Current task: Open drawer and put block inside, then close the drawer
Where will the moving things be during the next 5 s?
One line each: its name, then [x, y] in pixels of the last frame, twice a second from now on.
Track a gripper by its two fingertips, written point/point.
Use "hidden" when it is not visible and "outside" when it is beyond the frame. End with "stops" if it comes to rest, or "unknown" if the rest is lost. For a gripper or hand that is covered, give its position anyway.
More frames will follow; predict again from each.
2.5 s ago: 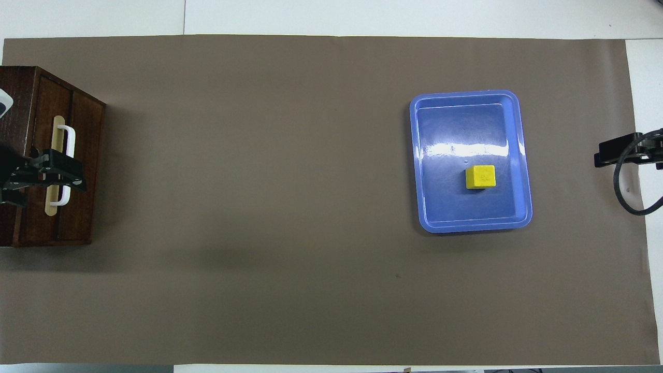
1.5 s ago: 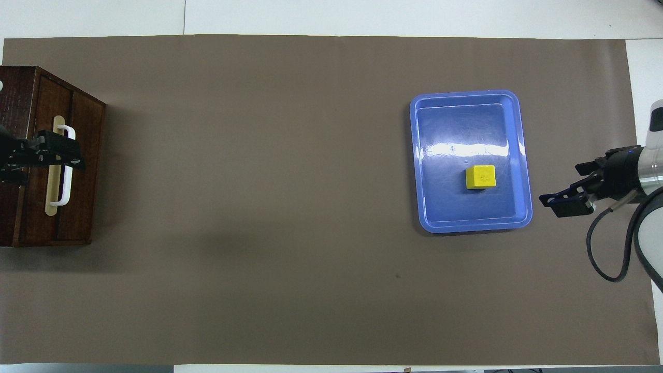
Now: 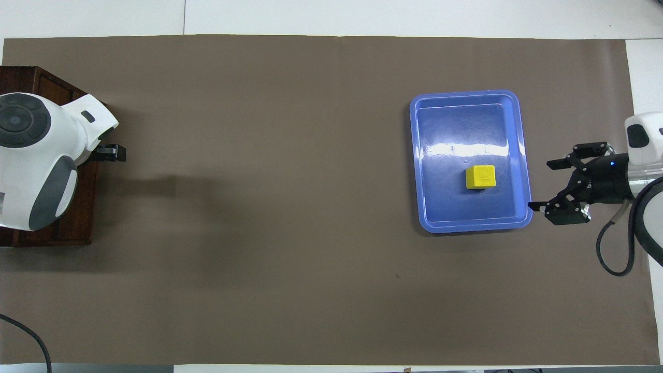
wooden drawer with white handle: [15, 160] [39, 160] [63, 161] [77, 161] stops
robot's left gripper: [110, 155]/[61, 152] [122, 159]/[75, 156] [170, 154]/[126, 154] [184, 156]/[142, 156] [179, 146]/[134, 147] [181, 140]/[136, 146] [172, 133]/[127, 147] [168, 125]/[138, 159] [166, 122]/[154, 165] [171, 119]/[161, 161] [174, 122]/[164, 164]
robot's right gripper: [550, 167]/[532, 204] [549, 167]/[532, 204] [548, 166]/[531, 204] [543, 164]/[529, 203] [543, 164]/[529, 203] [539, 161]/[527, 202] [523, 151]/[519, 191] [509, 159]/[508, 198] [495, 163]/[496, 200] [490, 160]/[492, 197] [488, 159]/[490, 196]

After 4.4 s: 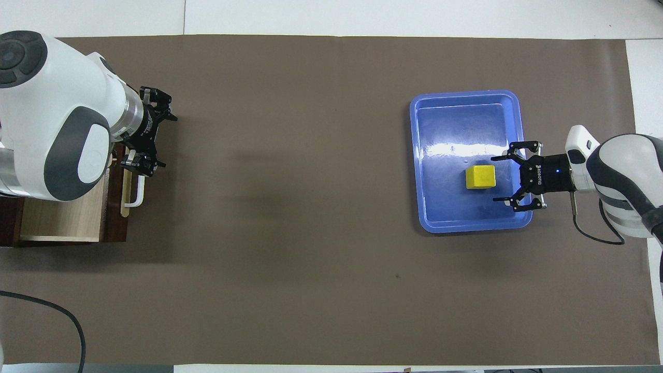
yellow block: [481, 177] [481, 177] [481, 177] [481, 177] [481, 176] [457, 166] [414, 155] [352, 149] [304, 157] [276, 166] [271, 168]
robot's left gripper: [170, 119]/[160, 162] [174, 121]/[164, 163] [190, 129]/[186, 171] [204, 132]/[202, 174] stops
robot's right gripper: [491, 160]/[493, 197] [488, 159]/[491, 196] [488, 159]/[490, 195] [478, 159]/[481, 193] [476, 164]/[477, 185] [462, 153]/[463, 175] [404, 145]/[405, 168] [343, 134]/[342, 159] [296, 146]/[293, 171] [270, 154]/[265, 179] [269, 154]/[265, 179]

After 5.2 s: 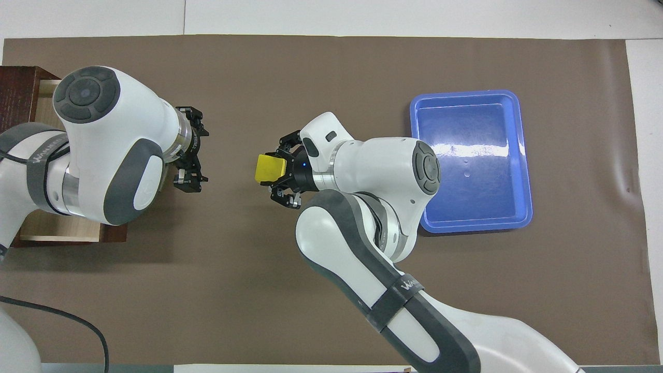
yellow block: [270, 169] [269, 171] [269, 171] [269, 171] [268, 171] [267, 172] [264, 172] [199, 153] [82, 139] [77, 156] [91, 166]
robot's left gripper: [203, 135]/[202, 177] [236, 145]/[234, 187] [247, 145]/[248, 187] [260, 150]/[257, 192] [261, 158]/[258, 189] [261, 161]/[259, 185] [261, 161]/[259, 186] [201, 142]/[199, 168] [81, 126]/[80, 155] [79, 145]/[77, 171] [88, 153]/[85, 179]
robot's right gripper: [268, 157]/[264, 182] [267, 159]/[263, 184] [266, 159]/[263, 184] [266, 158]/[262, 184] [265, 160]/[262, 185] [265, 160]/[262, 185] [269, 150]/[262, 193] [295, 139]/[289, 183] [413, 116]/[402, 156] [528, 110]/[503, 148] [647, 167]/[593, 183]

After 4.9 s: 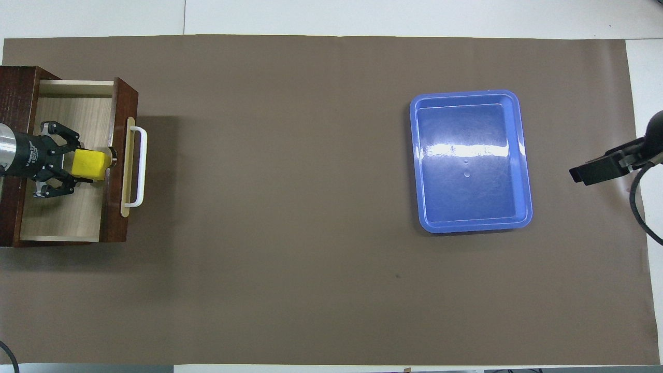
wooden drawer with white handle: [78, 161] [78, 161] [75, 162] [70, 163] [34, 161] [15, 160] stops
robot's left gripper: [89, 153]/[87, 177] [67, 135]/[59, 179] [152, 129]/[143, 172] [121, 135]/[115, 176] [71, 133]/[64, 175] [49, 129]/[36, 172] [54, 134]/[13, 170] [89, 165]/[36, 179] [78, 172]/[23, 180] [93, 182]/[38, 188] [91, 184]/[36, 189]
robot's right gripper: [621, 149]/[574, 172] outside/[641, 208] outside/[644, 205] outside/[627, 194] outside/[628, 193] outside/[616, 180] outside/[611, 180] stops

